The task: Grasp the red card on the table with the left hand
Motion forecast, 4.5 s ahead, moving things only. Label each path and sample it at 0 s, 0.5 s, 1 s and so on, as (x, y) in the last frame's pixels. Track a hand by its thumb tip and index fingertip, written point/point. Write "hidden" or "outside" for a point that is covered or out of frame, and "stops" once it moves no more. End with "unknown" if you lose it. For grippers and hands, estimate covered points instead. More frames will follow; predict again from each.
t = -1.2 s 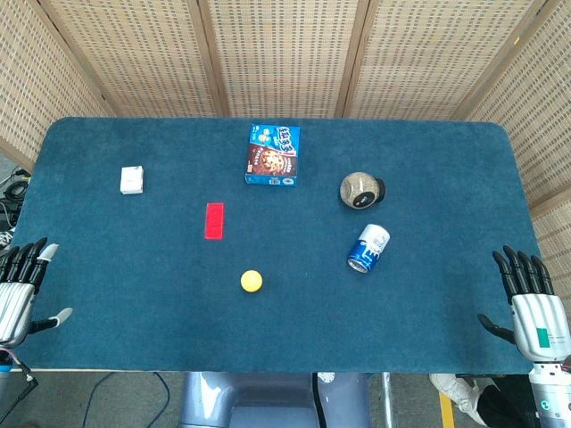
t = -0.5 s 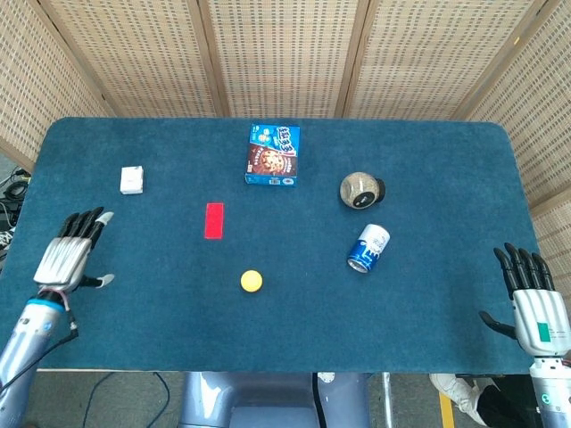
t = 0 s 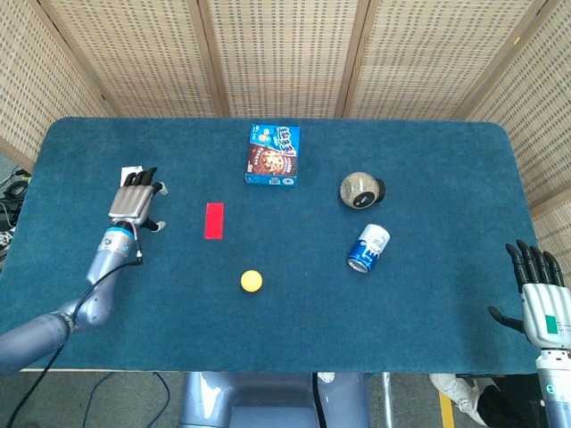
left robot hand: (164, 224)/(166, 192) (196, 212)/(200, 193) (208, 211)/(211, 197) (211, 212)/(213, 199) (208, 212)/(210, 203) (208, 212)/(210, 204) (213, 211)/(211, 208) (216, 210)/(212, 210) (220, 214)/(219, 211) (218, 231)/(219, 227)

